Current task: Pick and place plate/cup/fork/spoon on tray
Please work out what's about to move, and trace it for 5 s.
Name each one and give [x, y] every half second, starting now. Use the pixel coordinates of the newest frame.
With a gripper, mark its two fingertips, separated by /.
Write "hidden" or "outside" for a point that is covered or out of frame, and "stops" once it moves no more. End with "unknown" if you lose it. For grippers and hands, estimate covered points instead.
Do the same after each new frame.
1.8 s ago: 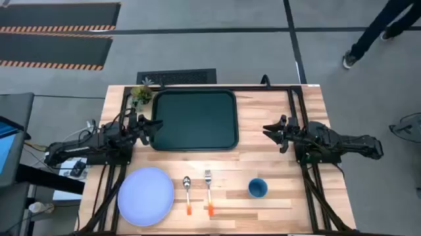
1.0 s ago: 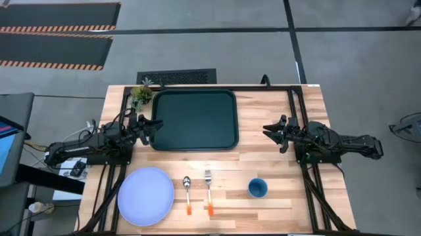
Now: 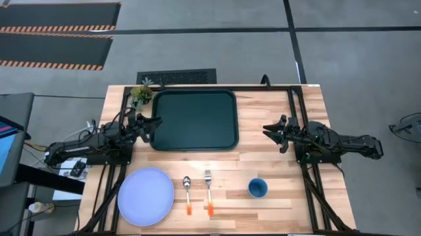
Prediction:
lavender plate: [145, 196] [145, 196] [145, 196] [145, 196] [145, 196] [145, 196] [146, 196] [151, 196] [174, 192] [187, 162] [181, 130]
orange-handled spoon: [187, 195] [187, 195] [187, 195] [187, 195] [187, 195] [187, 195] [187, 195] [190, 194] [200, 189] hidden [200, 189]
robot's left gripper: [162, 119]/[163, 121] [161, 118]/[162, 120] [161, 120]/[160, 121] [166, 147]/[166, 148] [156, 162]/[155, 169] [153, 162]/[152, 172] [154, 161]/[154, 170] [153, 169]/[153, 169] [156, 176]/[156, 176] [169, 147]/[169, 147] [155, 131]/[155, 131]
robot's right gripper: [263, 132]/[263, 127] [263, 129]/[264, 123] [264, 126]/[264, 122] stops

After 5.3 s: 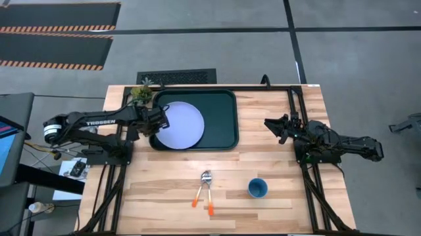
blue cup: [257, 188] [257, 188] [257, 188] [257, 188] [257, 188] [252, 186] [239, 179] [216, 168] [209, 168] stops
robot's left gripper: [156, 132]/[156, 132] [155, 133]/[155, 133] [169, 131]/[174, 129] [189, 112]/[192, 112] [189, 123]/[192, 125] [189, 127]/[191, 130] [186, 128]/[189, 131] [185, 127]/[188, 131] [178, 157]/[179, 163] [191, 157]/[190, 166] [203, 159]/[203, 170]
robot's right gripper: [264, 124]/[265, 121] [264, 124]/[265, 120] [264, 124]/[265, 120] [269, 125]/[268, 119] [282, 169]/[285, 166] [271, 199]/[273, 197] [253, 190]/[253, 190] [229, 168]/[230, 168] [226, 164]/[226, 164] [226, 173]/[227, 173] [225, 173]/[226, 173]

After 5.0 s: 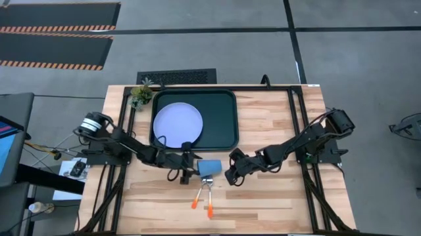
blue cup: [209, 168] [209, 166] [191, 121] [166, 91] [161, 90] [161, 95] stops
robot's left gripper: [203, 159]/[203, 170] [207, 160]/[207, 160] [188, 114]/[188, 114] [156, 86]/[156, 86] [158, 93]/[158, 93] [156, 94]/[156, 94] [157, 95]/[158, 95] [154, 91]/[157, 93] [165, 81]/[169, 82] [174, 111]/[176, 115] [186, 143]/[191, 148]
robot's right gripper: [225, 173]/[226, 173] [226, 175]/[226, 175] [233, 189]/[234, 188] [235, 187]/[235, 187] [234, 184]/[234, 183] [234, 183]/[234, 183] [234, 183]/[234, 183] [234, 183]/[234, 183] [234, 184]/[235, 184] [240, 192]/[241, 191] [251, 202]/[253, 201]

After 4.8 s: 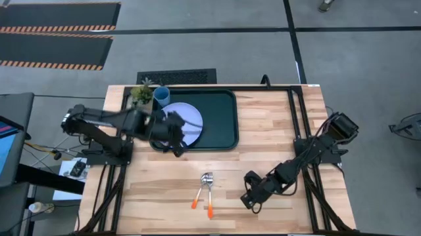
orange-handled fork: [210, 195] [210, 195] [210, 195] [210, 195] [210, 195] [211, 195] [216, 196] [218, 193] [220, 182] [221, 171] [220, 169]
robot's left gripper: [181, 131]/[184, 136] [202, 167]/[210, 172] [206, 180]/[214, 184] [208, 176]/[216, 180] [211, 183]/[219, 188] [209, 190]/[217, 194] [213, 191]/[214, 191] [218, 188]/[218, 188] [236, 189]/[236, 189] [229, 178]/[229, 178] [223, 170]/[223, 170]
robot's right gripper: [246, 200]/[247, 200] [257, 208]/[260, 204] [263, 212]/[266, 208] [263, 212]/[265, 207] [263, 211]/[265, 207] [262, 211]/[264, 206] [262, 211]/[264, 206] [257, 206]/[259, 201] [249, 181]/[248, 175] [257, 161]/[256, 153] [242, 148]/[239, 130]

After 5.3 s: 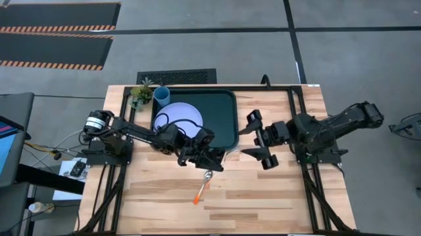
orange-handled fork: [218, 169] [220, 163] [220, 162] [224, 163] [226, 159] [228, 156] [228, 147] [218, 119] [220, 120] [225, 119] [227, 118]
robot's left gripper: [223, 170]/[222, 170] [226, 161]/[226, 161] [226, 160]/[226, 160] [233, 158]/[230, 159] [238, 145]/[237, 147] [238, 144]/[238, 144] [232, 134]/[232, 134] [220, 107]/[220, 107] [222, 108]/[222, 108] [229, 106]/[229, 106] [229, 103]/[229, 103]
robot's right gripper: [242, 151]/[236, 133] [236, 155]/[230, 137] [234, 144]/[232, 140] [232, 137]/[232, 137] [236, 139]/[236, 139] [234, 141]/[234, 141] [243, 126]/[245, 120] [243, 125]/[245, 119] [237, 128]/[240, 123] [232, 120]/[238, 113] [224, 125]/[229, 118]

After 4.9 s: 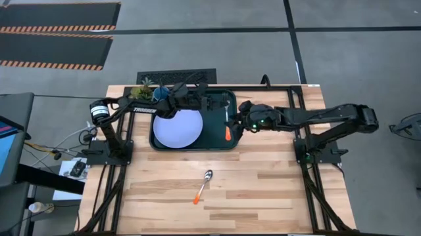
orange-handled fork: [227, 117] [227, 120] [228, 122] [228, 124] [228, 125] [228, 127] [228, 127] [227, 127] [220, 125] [217, 126] [216, 128]
robot's left gripper: [229, 103]/[229, 103] [228, 102]/[228, 102] [222, 94]/[222, 94] [219, 100]/[217, 103] [223, 108]/[221, 112] [222, 105]/[221, 109] [223, 107]/[222, 111] [223, 109]/[223, 109] [214, 105]/[214, 105] [213, 107]/[213, 107] [217, 110]/[217, 110]
robot's right gripper: [224, 124]/[230, 117] [226, 121]/[227, 121] [226, 120]/[226, 120] [229, 129]/[229, 129] [227, 131]/[227, 131] [228, 132]/[228, 132] [228, 133]/[228, 133] [228, 134]/[228, 134] [228, 133]/[233, 130] [233, 138]/[238, 134] [238, 143]/[242, 138]

